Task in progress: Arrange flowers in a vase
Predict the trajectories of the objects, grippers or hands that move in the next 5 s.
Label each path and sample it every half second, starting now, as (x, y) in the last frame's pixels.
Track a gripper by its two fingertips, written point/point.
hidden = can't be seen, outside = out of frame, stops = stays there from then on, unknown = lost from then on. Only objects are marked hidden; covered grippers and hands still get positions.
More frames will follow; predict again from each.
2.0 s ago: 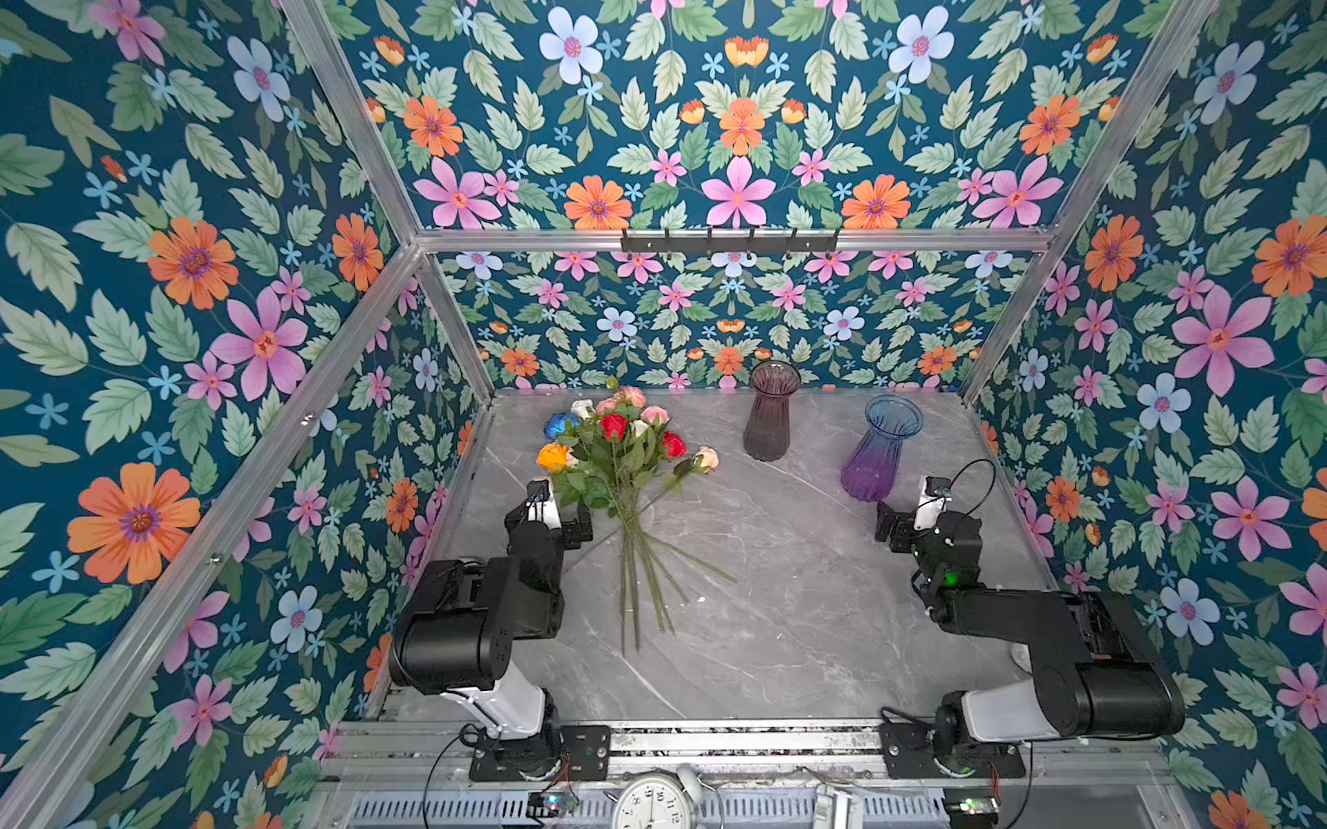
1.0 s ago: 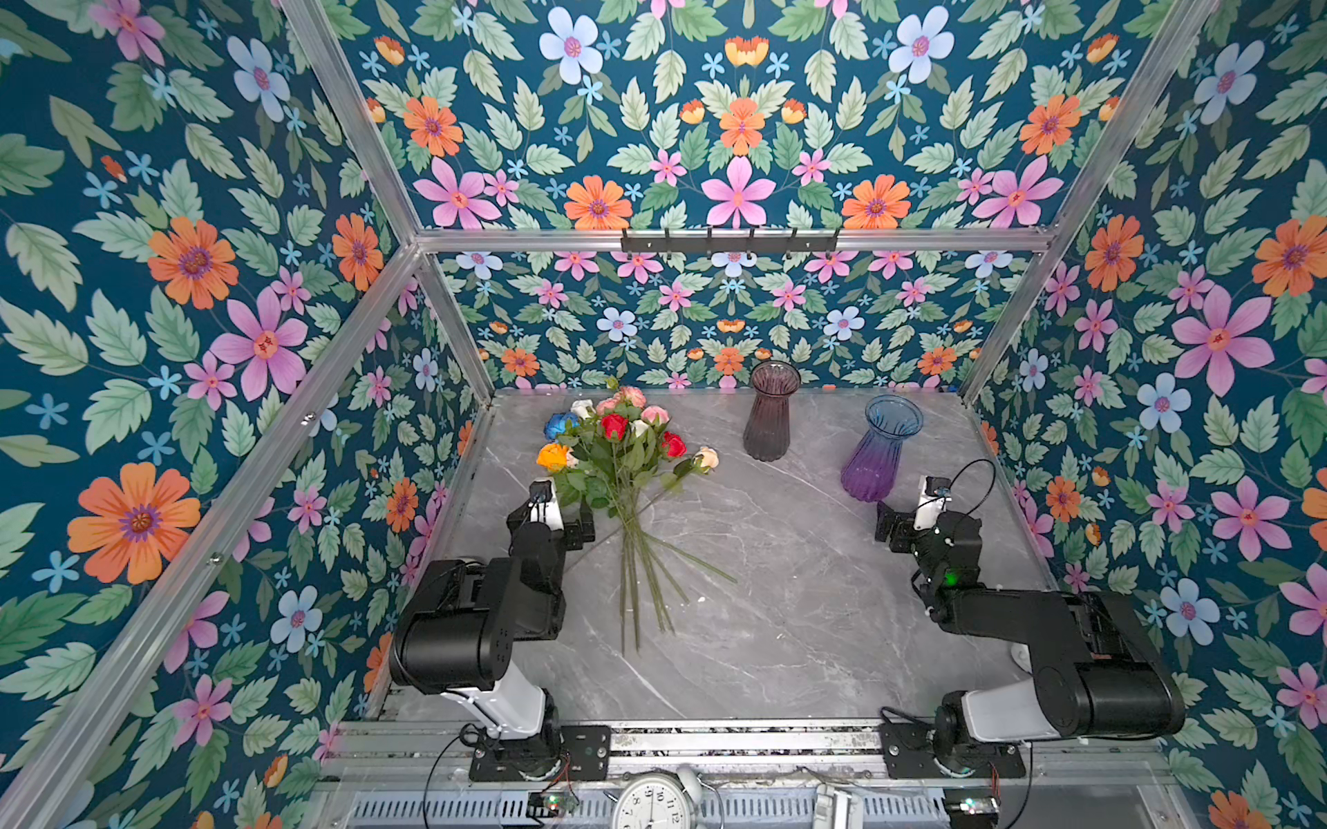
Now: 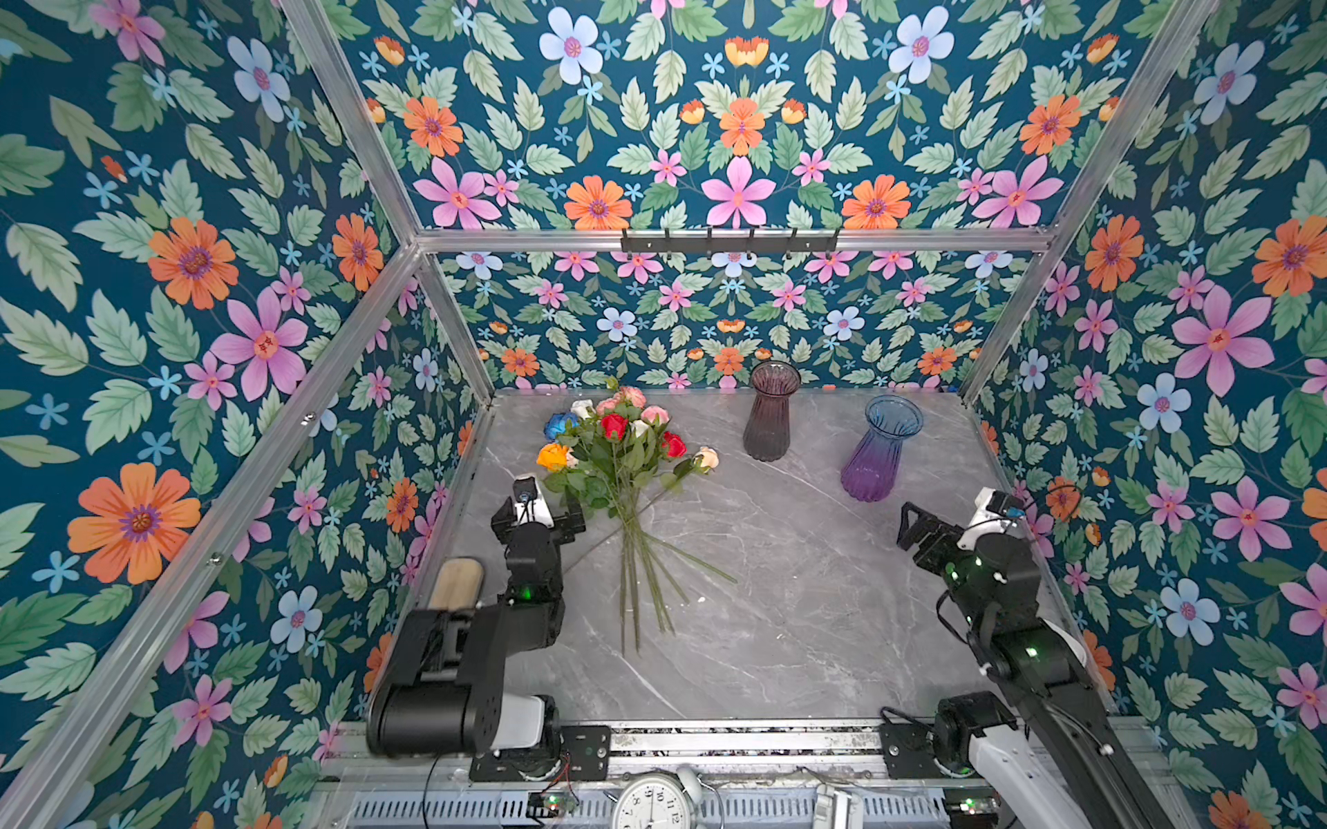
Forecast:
dark red glass vase: (769, 410) (769, 410) (769, 410) (769, 410) (768, 411) (764, 416) (768, 453) (797, 536) (799, 567) (790, 572) (789, 571)
robot's left gripper: (510, 499)/(563, 488) (588, 491)/(640, 489) (582, 531)/(633, 527) (567, 538)/(618, 529) stops
robot's right gripper: (908, 505)/(953, 527) (819, 562)/(864, 565) (803, 480)/(842, 485) (804, 366)/(825, 378) (791, 382)/(806, 391) (789, 387)/(790, 388) (785, 402)/(787, 403) (832, 519)/(835, 520) (832, 539)/(834, 539) (818, 542)/(820, 543) (816, 542)/(821, 543)

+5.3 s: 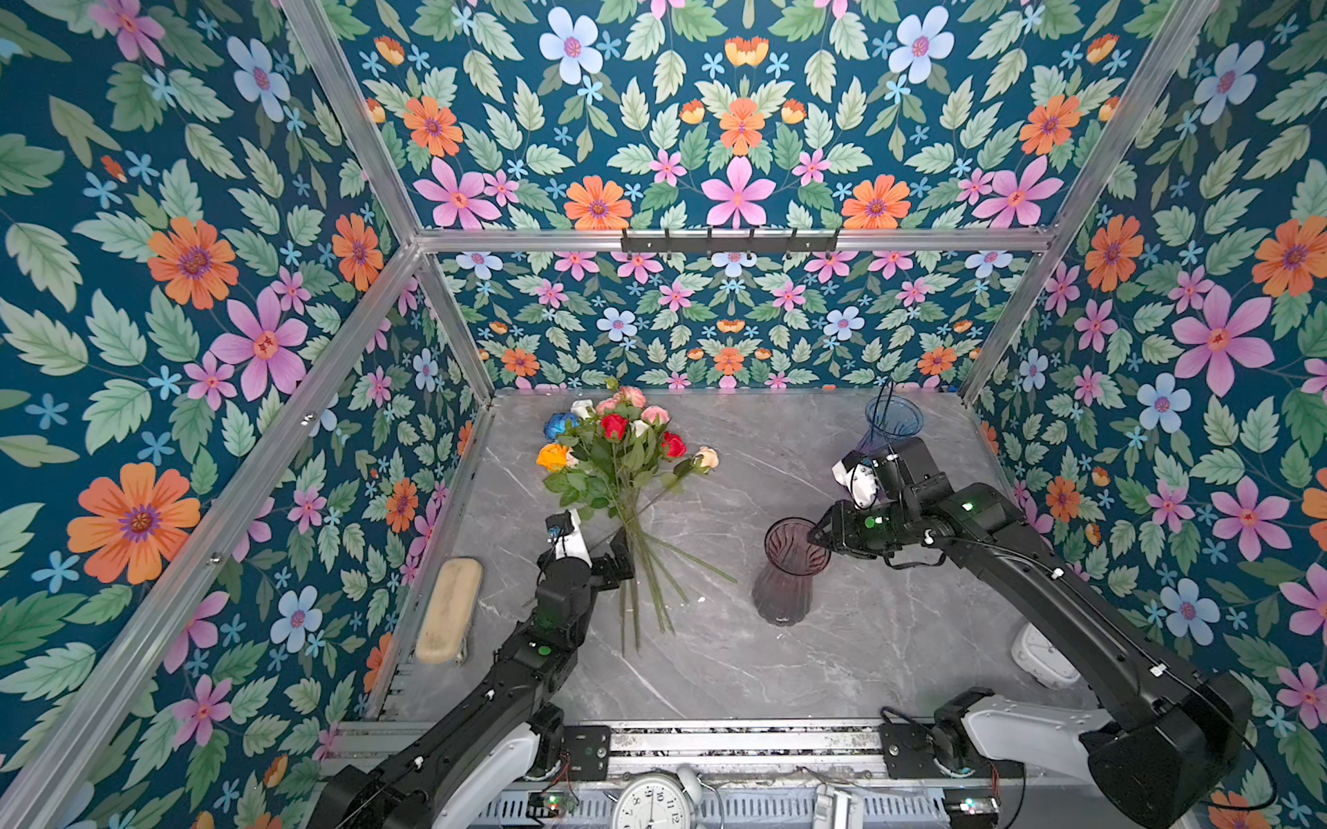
blue rose: (595, 481) (595, 481) (595, 481) (595, 481) (595, 481) (595, 481) (595, 465) (590, 406) (657, 314) (764, 270) (799, 284)
robot's left gripper: (572, 539)/(622, 531) (575, 539)/(625, 530) (597, 493)/(634, 485) (576, 497)/(595, 489) (598, 501)/(607, 496) (609, 499)/(618, 494) (617, 498)/(618, 498) (611, 456)/(613, 455) (693, 395)/(694, 395) (795, 404)/(796, 405) (815, 387)/(816, 389)
robot's right gripper: (810, 536)/(823, 540) (838, 511)/(869, 514) (873, 569)/(889, 581) (861, 580)/(873, 591) stops

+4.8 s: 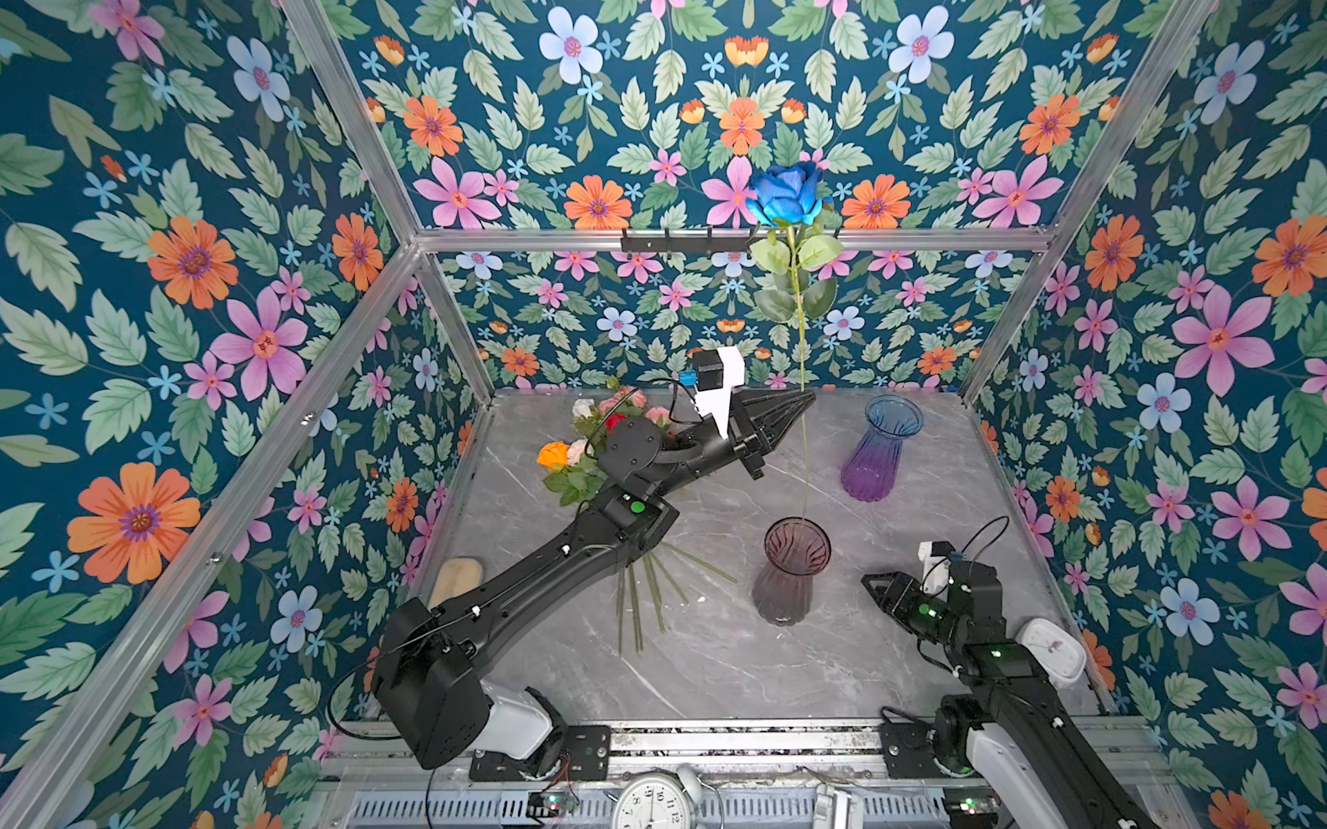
blue rose: (794, 263) (807, 315) (765, 423) (715, 444) stops
robot's left gripper: (811, 390)/(812, 392) (811, 425)/(812, 427) (786, 493)/(792, 504) (764, 485)/(777, 507) (646, 492)/(669, 498) (610, 506)/(623, 500) (621, 490)/(633, 484) (616, 506)/(627, 500) (628, 519)/(637, 515) (661, 492)/(672, 490) (659, 496)/(672, 499)
robot's right gripper: (864, 577)/(875, 588) (864, 577)/(876, 587) (863, 579)/(875, 589) (863, 580)/(874, 591) (861, 580)/(873, 591) (872, 555)/(886, 561) (869, 576)/(881, 581) stops

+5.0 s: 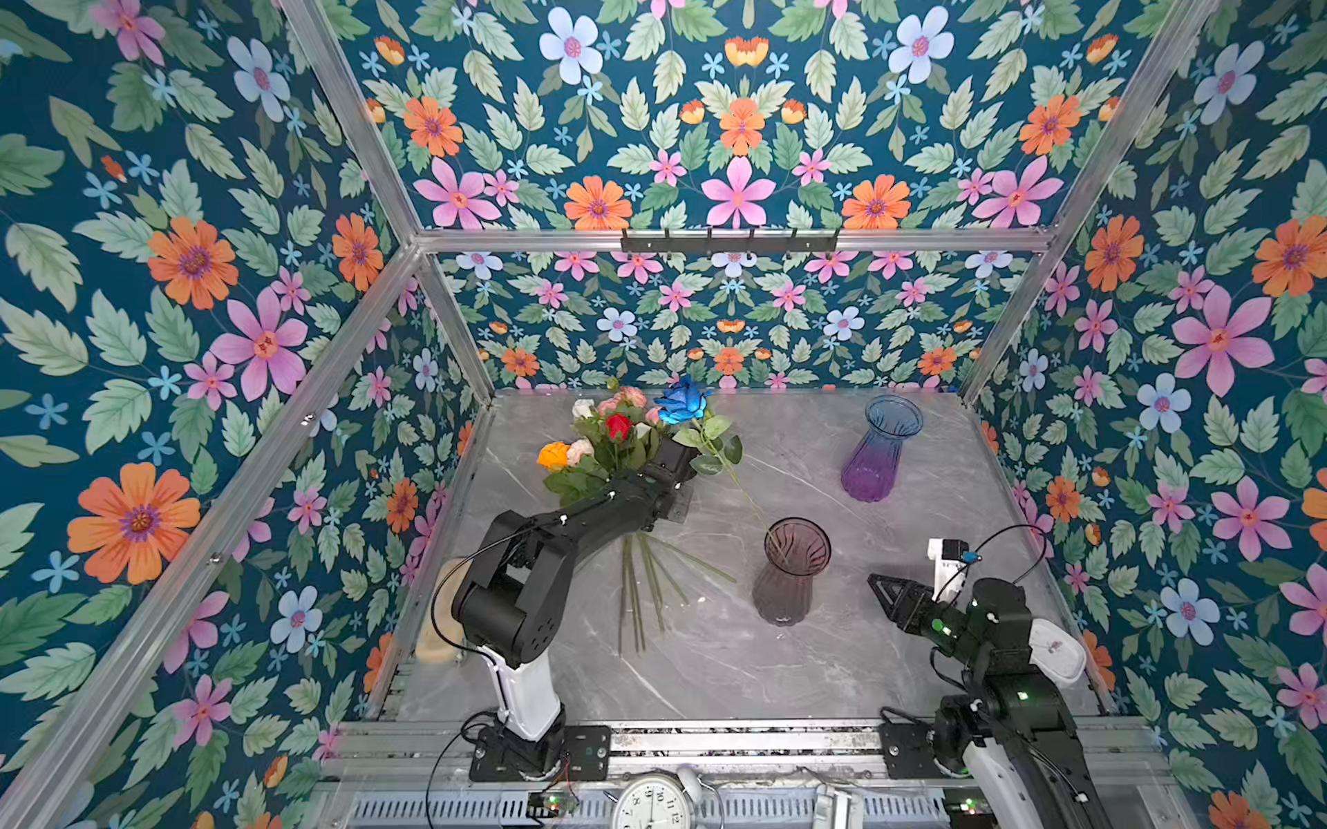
cream white rose: (668, 487) (668, 487) (667, 487) (666, 485) (665, 464) (646, 431) (601, 395) (528, 334) (504, 292) (763, 311) (853, 342)
robot's left gripper: (659, 496)/(672, 499) (656, 501)/(668, 505) (648, 505)/(661, 511) (655, 506)/(657, 506) (674, 474)/(676, 475) (653, 464)/(655, 464) (626, 437)/(628, 437) (574, 417)/(576, 417) (590, 387)/(590, 389) (776, 409)/(777, 412) (841, 421)/(842, 423)

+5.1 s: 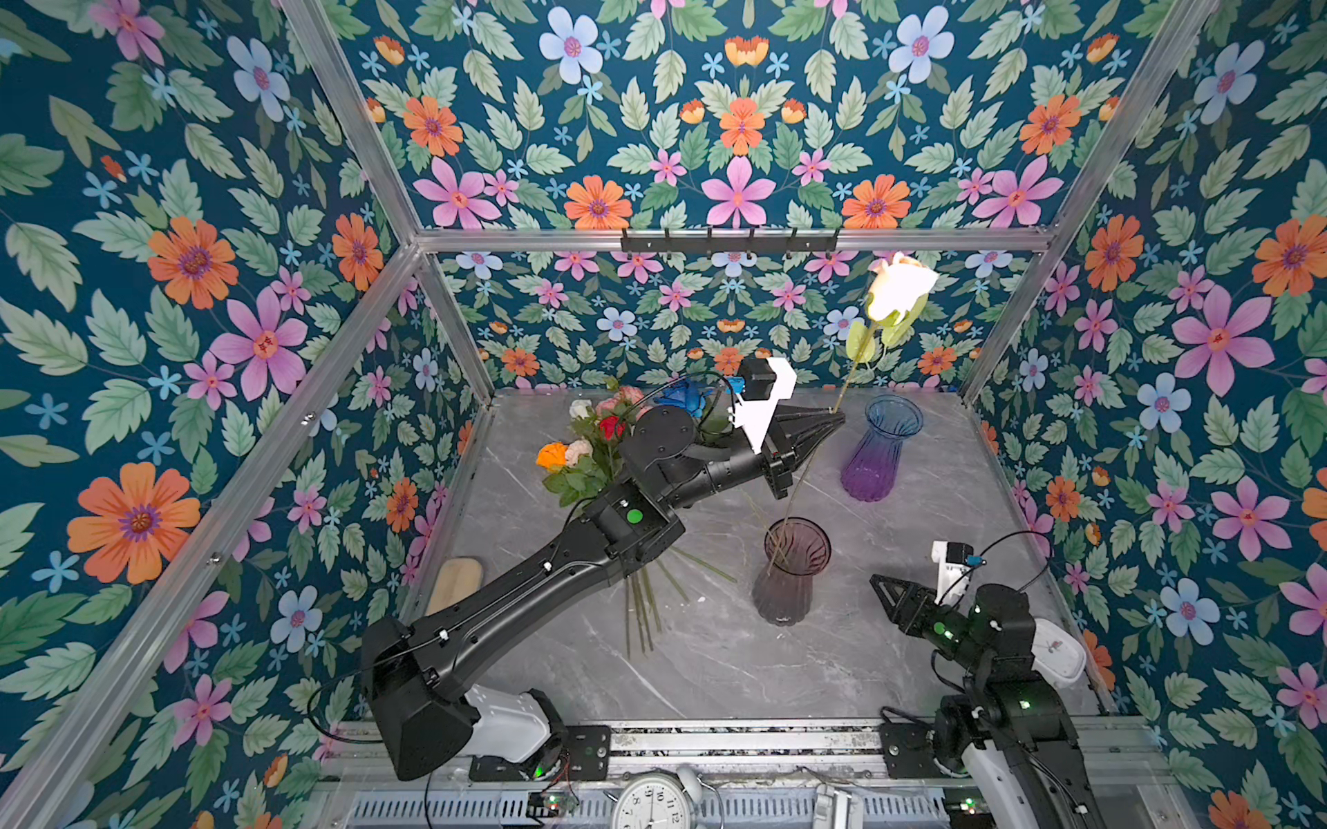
cream white rose: (871, 348) (879, 327) (877, 314) (873, 332) (863, 373) (824, 432) (787, 466) (755, 471) (726, 469) stops
robot's left gripper: (842, 414)/(844, 417) (851, 399)/(853, 402) (852, 394)/(854, 397) (848, 407)/(850, 409) (838, 434)/(840, 436) (821, 466)/(829, 475) (797, 469)/(813, 486) (757, 469)/(779, 488) (703, 465)/(732, 480) (666, 475)/(700, 487) (637, 517)/(661, 521)

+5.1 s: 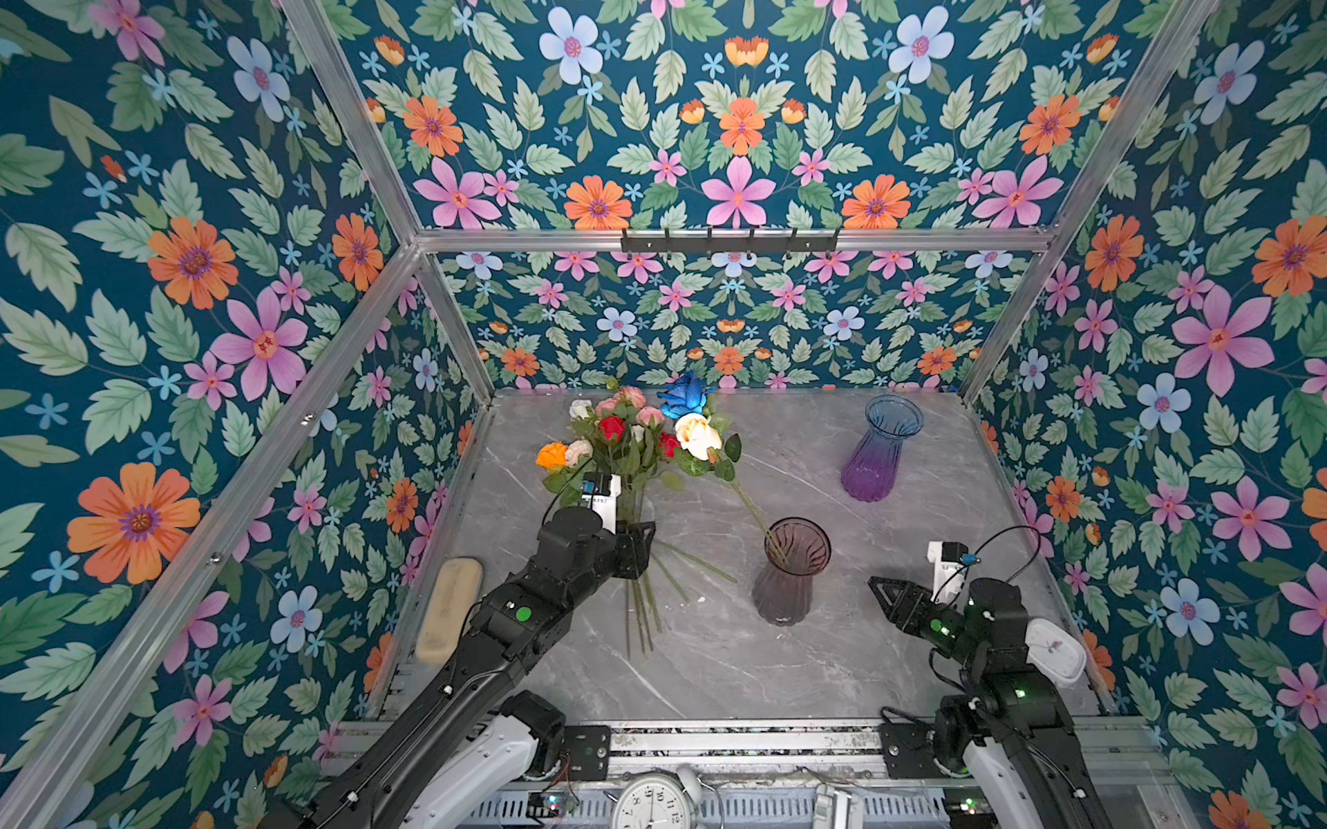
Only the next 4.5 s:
red rose: (618, 489) (618, 489) (618, 489) (618, 489) (618, 489) (618, 489) (618, 489) (618, 489) (617, 489) (600, 458)
robot's left gripper: (628, 524)/(655, 526) (621, 532)/(651, 526) (610, 494)/(621, 490) (615, 509)/(626, 504) (611, 497)/(617, 493) (613, 487)/(619, 483) (614, 501)/(620, 497) (617, 506)/(622, 502) (620, 507)/(621, 507) (605, 467)/(606, 467)

